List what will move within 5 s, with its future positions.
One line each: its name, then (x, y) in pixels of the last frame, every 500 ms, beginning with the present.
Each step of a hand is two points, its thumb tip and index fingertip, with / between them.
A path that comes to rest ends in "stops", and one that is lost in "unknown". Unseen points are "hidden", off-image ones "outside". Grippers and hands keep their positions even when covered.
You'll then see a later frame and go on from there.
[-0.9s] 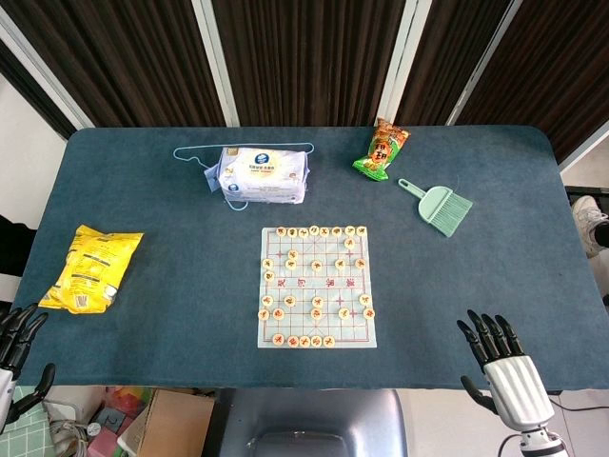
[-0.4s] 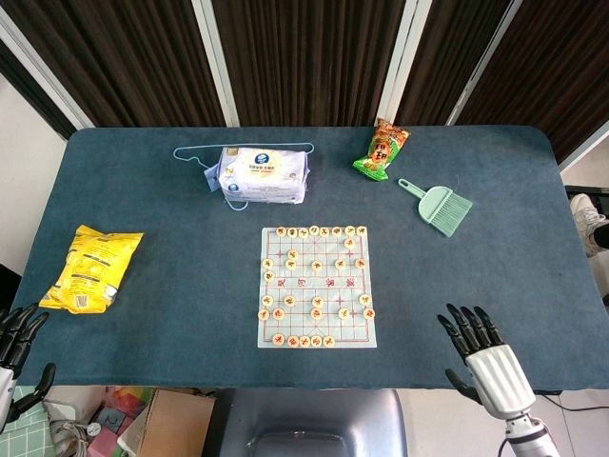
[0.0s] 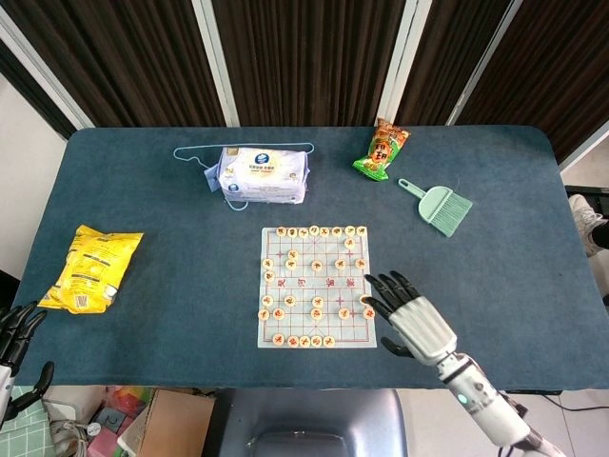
round wooden Chinese chess piece with red character: (278, 313) (278, 313) (278, 313) (278, 313) (278, 314) (279, 315) (282, 310) (282, 286) stops
left robot hand: (50, 363)/(45, 311) (44, 362)/(37, 310) (40, 364)/(34, 312) (39, 365)/(32, 313) (39, 366)/(32, 313) (39, 367)/(32, 314) (39, 367)/(32, 314) (37, 365)/(30, 312) stops
right robot hand: (383, 340)/(364, 299) (300, 326)/(282, 294) (282, 324)/(268, 298) (285, 325)/(273, 304) (284, 324)/(274, 305) (282, 324)/(273, 308) (283, 319)/(276, 303) (282, 294)/(278, 279) (282, 296)/(277, 281) (282, 296)/(276, 279) (299, 303)/(284, 268)

